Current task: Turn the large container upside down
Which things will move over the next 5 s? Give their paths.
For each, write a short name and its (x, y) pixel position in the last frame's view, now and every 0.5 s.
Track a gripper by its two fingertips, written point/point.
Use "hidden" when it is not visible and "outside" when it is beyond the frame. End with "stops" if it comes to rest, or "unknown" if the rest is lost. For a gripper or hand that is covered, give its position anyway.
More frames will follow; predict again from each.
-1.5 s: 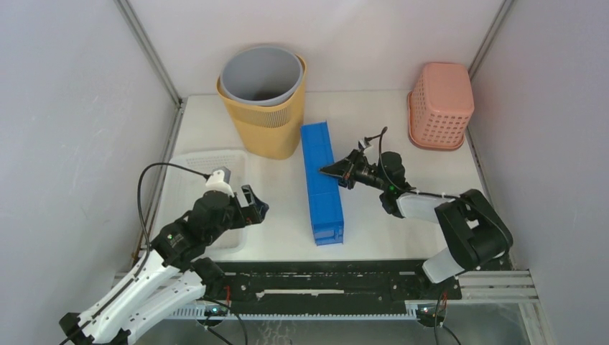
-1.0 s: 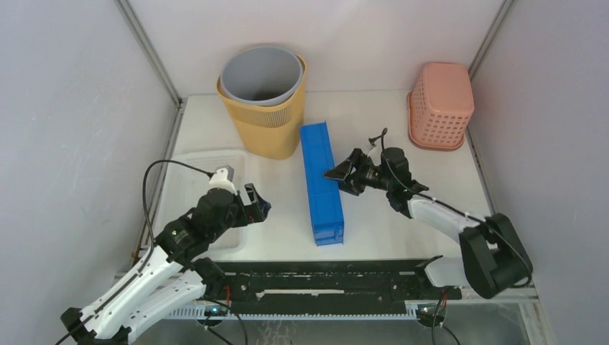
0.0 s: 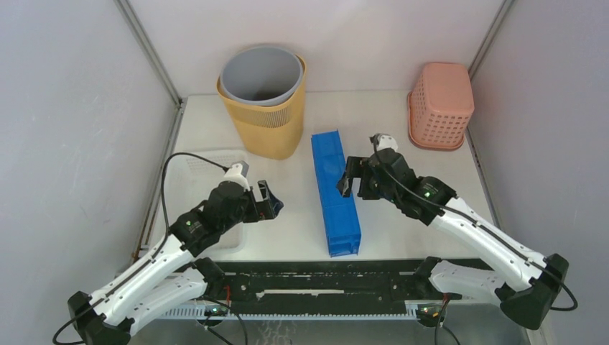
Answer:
blue plastic crate: (336, 193) (336, 193) (336, 193) (336, 193) (339, 190) (349, 185) (354, 182) (345, 185) (340, 186) (335, 186) (331, 186)
robot's left gripper: (257, 206)/(281, 203) (255, 209)/(278, 207) (253, 212)/(276, 210) (253, 212)/(275, 210) (253, 212)/(275, 210) (254, 213)/(277, 211) (258, 212)/(281, 210) (259, 212)/(282, 209) (263, 211)/(286, 208) (270, 210)/(293, 207) (273, 210)/(296, 208)
robot's right gripper: (340, 184)/(366, 185) (325, 187)/(353, 183) (321, 188)/(349, 183) (322, 190)/(350, 184) (326, 186)/(352, 181) (355, 174)/(378, 178) (360, 174)/(376, 183) (354, 176)/(369, 185) (351, 178)/(365, 187) (347, 178)/(360, 188) (343, 179)/(356, 189)

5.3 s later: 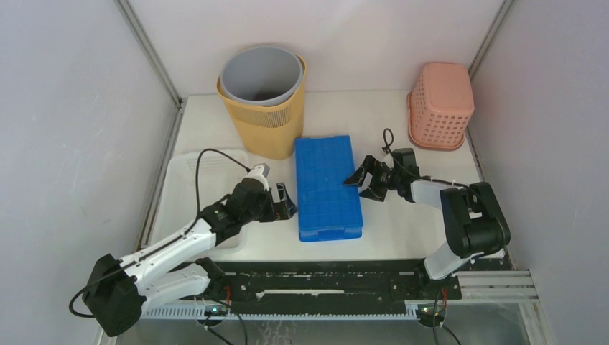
blue plastic crate: (328, 189) (330, 188) (331, 188) (335, 185) (343, 182) (351, 180) (357, 177) (358, 177) (360, 175) (362, 170) (362, 167)
robot's left gripper: (273, 210)/(296, 208) (273, 205)/(296, 203) (278, 198)/(301, 195) (291, 191)/(309, 189) (307, 183)/(323, 181) (323, 176)/(340, 175) (330, 174)/(347, 173) (331, 172)/(348, 171) (335, 167)/(352, 166) (332, 161)/(351, 160) (319, 157)/(343, 154)
robot's right gripper: (345, 184)/(359, 193) (355, 183)/(373, 192) (370, 180)/(386, 185) (372, 191)/(387, 195) (370, 196)/(385, 200) (368, 201)/(384, 204) (362, 215)/(372, 216) (355, 228)/(363, 229) (357, 218)/(365, 220) (361, 213)/(369, 215) (359, 213)/(367, 214)

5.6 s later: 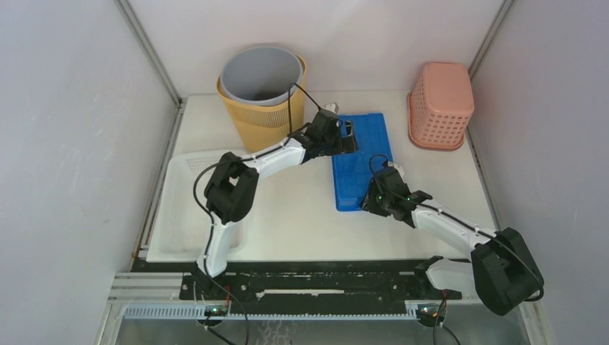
blue plastic crate: (363, 162) (370, 149) (376, 136) (379, 129) (380, 127) (380, 127) (385, 125) (390, 123) stops
yellow bin: (264, 109) (264, 109) (264, 109) (259, 110) (251, 112) stops
gray bucket: (263, 91) (263, 91) (263, 91) (258, 93) (250, 95) stops
robot's left gripper: (335, 150)/(357, 147) (345, 131)/(366, 127) (350, 122)/(370, 117) (338, 123)/(357, 117) (318, 123)/(338, 118) (301, 166)/(322, 165) (285, 181)/(307, 180) (283, 182)/(306, 181) (275, 184)/(297, 183) stops
robot's right gripper: (362, 205)/(369, 207) (362, 188)/(369, 191) (365, 176)/(372, 179) (370, 162)/(378, 166) (345, 160)/(362, 162) (328, 138)/(345, 140) (333, 140)/(348, 143) (339, 119)/(354, 125) (338, 112)/(353, 115) (347, 105)/(365, 108) (344, 106)/(362, 109)

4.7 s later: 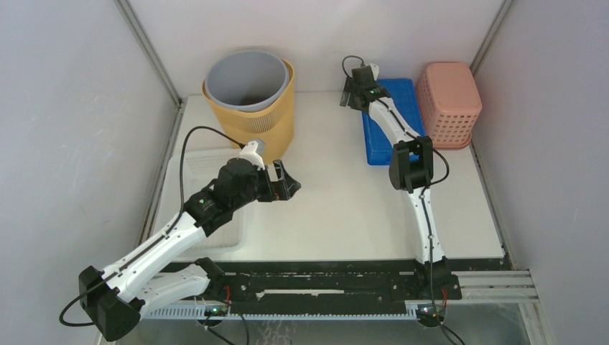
white perforated basket: (203, 203) (203, 203) (203, 203) (203, 203) (203, 203) (203, 203) (204, 202) (210, 202) (237, 197) (254, 194) (260, 193)
robot's left gripper: (276, 185)/(299, 184) (259, 179)/(284, 178) (231, 189)/(259, 184) (232, 189)/(259, 183) (229, 192)/(256, 186) (233, 197)/(254, 192) (245, 195)/(248, 194) (248, 192)/(251, 192) (257, 178)/(260, 177) (270, 177)/(272, 177) (275, 176)/(277, 175)
robot's right gripper: (349, 102)/(366, 106) (336, 104)/(355, 107) (332, 164)/(350, 167) (328, 189)/(346, 190) (331, 200)/(348, 201) (326, 204)/(343, 204) (326, 208)/(343, 209) (326, 209)/(342, 209) (326, 208)/(342, 208) (334, 203)/(350, 203) (338, 202)/(355, 203)

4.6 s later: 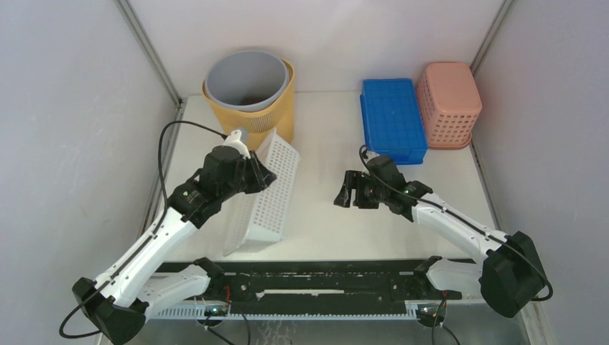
white perforated basket: (258, 193) (261, 193) (262, 193) (263, 192) (270, 189) (288, 178) (307, 171) (323, 176) (337, 190) (336, 194) (340, 198)
robot's left gripper: (272, 176)/(274, 176) (275, 175)/(278, 174) (276, 175)/(278, 175) (276, 175)/(278, 174) (280, 173)/(282, 173) (291, 163)/(293, 162) (308, 155)/(310, 155) (317, 159)/(317, 157) (322, 162)/(322, 161) (318, 170)/(318, 168) (315, 180)/(316, 176)
robot's right gripper: (336, 202)/(353, 203) (338, 202)/(356, 203) (339, 202)/(356, 203) (338, 203)/(356, 203) (338, 203)/(356, 204) (341, 199)/(358, 200) (352, 194)/(369, 196) (361, 193)/(378, 195) stops

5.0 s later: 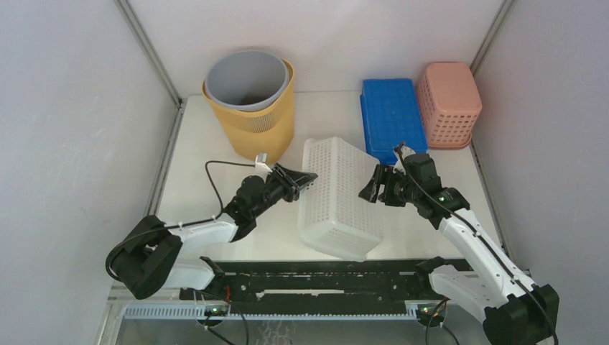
white perforated basket: (340, 198) (344, 203) (343, 205) (340, 208) (337, 211) (335, 213) stops
robot's left gripper: (315, 181)/(316, 176) (313, 188)/(315, 183) (310, 193)/(313, 188) (306, 196)/(308, 191) (301, 198)/(304, 194) (294, 202)/(300, 196) (288, 209)/(294, 203) (278, 210)/(290, 202) (265, 208)/(283, 202) (257, 218)/(276, 212) (257, 219)/(277, 214)
robot's right gripper: (360, 194)/(377, 197) (360, 195)/(377, 197) (359, 195)/(376, 197) (359, 194)/(376, 196) (356, 195)/(373, 197) (355, 195)/(372, 197) (354, 194)/(371, 196) (354, 194)/(371, 196) (351, 199)/(372, 200) (347, 215)/(367, 210) (337, 196)/(359, 195)

